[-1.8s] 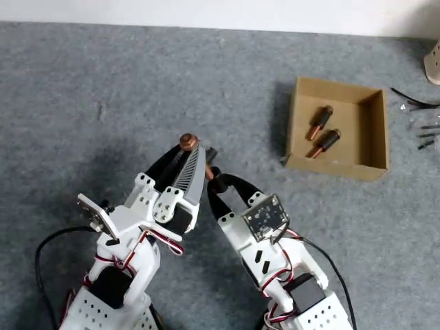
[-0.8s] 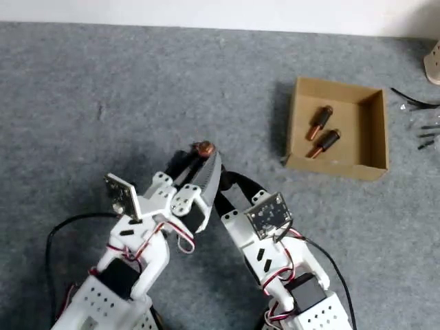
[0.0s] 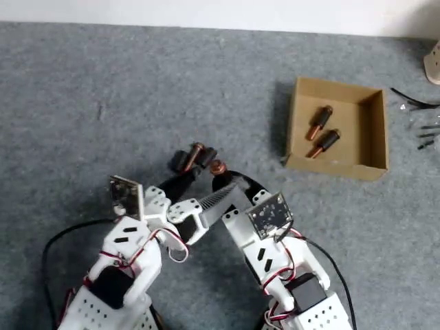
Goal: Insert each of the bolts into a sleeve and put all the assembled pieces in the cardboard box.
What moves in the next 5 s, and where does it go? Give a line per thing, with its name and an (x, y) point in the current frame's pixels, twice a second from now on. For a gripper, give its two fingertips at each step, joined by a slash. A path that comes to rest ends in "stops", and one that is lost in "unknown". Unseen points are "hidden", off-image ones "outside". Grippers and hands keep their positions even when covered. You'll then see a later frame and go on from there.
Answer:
copper bolt: (224, 183) (243, 175) (262, 167) (281, 159) (314, 114) (314, 123) (301, 131) hidden (297, 131) stops
black sleeve: (223, 181) (242, 173) (262, 166) (281, 158) (315, 112) (316, 118) hidden hidden (298, 125) stops
left gripper: (199, 170)/(239, 181) (180, 163)/(207, 171) (160, 157)/(176, 161) (140, 151)/(145, 151) (140, 151)/(145, 151) (140, 151)/(145, 151) (140, 151)/(145, 151) (140, 151)/(145, 151) (134, 149)/(139, 149) stops
right gripper: (214, 181)/(230, 173) (234, 172)/(249, 166) (253, 164)/(269, 159) (273, 155)/(289, 153) (306, 113)/(323, 113) (309, 124)/(324, 125) (291, 128)/(313, 129) (261, 132)/(286, 135) (222, 155)/(244, 153) (205, 158)/(224, 154) (200, 158)/(219, 156)

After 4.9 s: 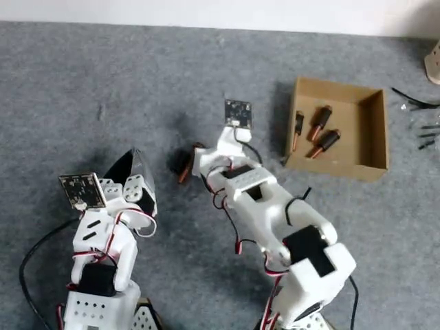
black sleeve: hidden hidden hidden hidden hidden hidden hidden (243, 169) (269, 182) (280, 171) (281, 171)
left gripper: (132, 149)/(137, 149) (132, 149)/(137, 149) (132, 149)/(137, 149) (132, 149)/(137, 149) (132, 149)/(137, 149) (132, 149)/(137, 149) (132, 149)/(137, 149) (132, 149)/(137, 149) (132, 149)/(137, 149) (157, 159)/(163, 159) (172, 155)/(187, 157)
right gripper: (200, 158)/(219, 156) (200, 159)/(219, 157) (200, 159)/(218, 158) (200, 159)/(218, 158) (200, 157)/(215, 158) (203, 158)/(218, 160) (217, 164)/(232, 164) (235, 172)/(251, 169) (260, 183)/(277, 182) (272, 168)/(288, 168) (272, 168)/(289, 168)

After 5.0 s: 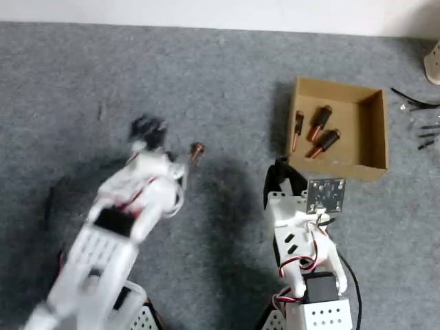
copper bolt: (190, 162) (190, 162) (190, 162) (190, 162) (190, 162) (185, 166) (180, 170) (174, 171) (169, 167) (170, 161) (172, 157)
black sleeve: (281, 171) (281, 171) (281, 171) (281, 171) (280, 171) (276, 169) (271, 168) (268, 167) stops
left gripper: (172, 155)/(187, 157) (176, 154)/(194, 156) (181, 153)/(202, 156) (184, 152)/(203, 155) (187, 152)/(199, 155) (182, 156)/(195, 159) (178, 160)/(191, 163) (171, 161)/(186, 163) (164, 157)/(180, 158) (163, 151)/(179, 153) (163, 146)/(179, 147)
right gripper: (272, 168)/(289, 168) (272, 168)/(289, 168) (272, 168)/(289, 168) (272, 168)/(288, 168) (272, 168)/(288, 168) (267, 167)/(284, 166) (263, 167)/(279, 165) (259, 166)/(276, 164) stops

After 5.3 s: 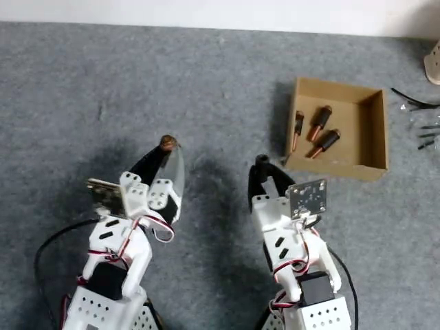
copper bolt: (173, 156) (164, 142) (182, 147) (200, 152) (212, 157) (209, 157) (206, 158) (210, 167) (217, 175) (235, 171) (252, 167)
black sleeve: (262, 168) (231, 171) (230, 171) (229, 172) (228, 172) (227, 174) (224, 176) (220, 181) (223, 181) (238, 176) (253, 170)
left gripper: (162, 145)/(178, 146) (146, 134)/(162, 131) (164, 138)/(181, 137) (182, 143)/(199, 143) (194, 146)/(211, 148) (191, 146)/(209, 148) (188, 147)/(206, 147) (193, 156)/(211, 157) (201, 161)/(221, 165) (186, 157)/(201, 160) (170, 153)/(180, 154)
right gripper: (254, 168)/(269, 165) (223, 173)/(239, 165) (222, 173)/(238, 165) (221, 174)/(236, 165) (220, 175)/(235, 166) (218, 177)/(233, 166) (216, 179)/(231, 168) (212, 185)/(227, 173) (216, 185)/(232, 173) (231, 176)/(247, 166) (245, 167)/(262, 160)

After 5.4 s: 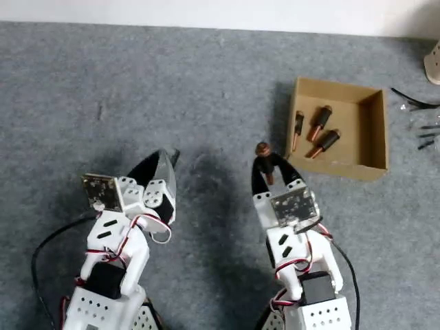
copper bolt: (266, 164) (293, 157) (320, 151) (346, 144) (344, 149) stops
black sleeve: (265, 165) hidden hidden hidden hidden (345, 148) stops
left gripper: (158, 151)/(164, 150) (159, 153)/(164, 153) (160, 155)/(165, 155) (160, 157)/(166, 158) (160, 157)/(166, 158) (153, 158)/(159, 159) (136, 159)/(142, 160) (119, 160)/(125, 160) (112, 161)/(118, 161) (112, 161)/(118, 161) (109, 163)/(116, 163)
right gripper: (257, 160)/(274, 155) (284, 154)/(301, 152) (312, 147)/(328, 148) (339, 140)/(355, 144) (300, 134)/(322, 136) (260, 134)/(285, 135) (219, 143)/(242, 145) (177, 152)/(198, 155) (163, 157)/(180, 159) (181, 138)/(196, 138) (215, 98)/(230, 97)

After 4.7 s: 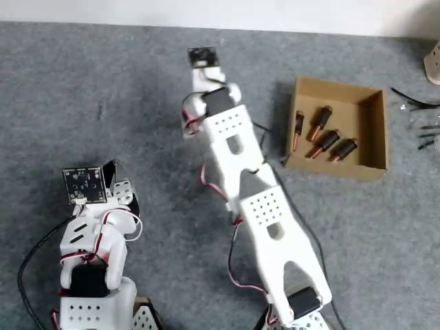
black sleeve: hidden hidden (243, 36) (278, 52) (291, 108) (304, 165) (300, 186) (300, 186) (300, 186) (298, 191) (296, 194)
left gripper: (112, 161)/(118, 161) (107, 164)/(114, 164) (103, 164)/(111, 164) (104, 164)/(113, 164) (99, 166)/(110, 166) (94, 169)/(108, 169) (113, 196)/(129, 196) (110, 217)/(126, 217) (111, 230)/(127, 230) (115, 232)/(129, 233) (103, 194)/(114, 200)
right gripper: (192, 125)/(207, 124) (230, 80)/(246, 78) (234, 44)/(252, 41) (266, 62)/(287, 60) (280, 116)/(300, 116) (294, 171)/(313, 172) (291, 190)/(309, 192) (290, 191)/(308, 192) (290, 191)/(308, 192) (288, 196)/(306, 197) (287, 199)/(305, 200)

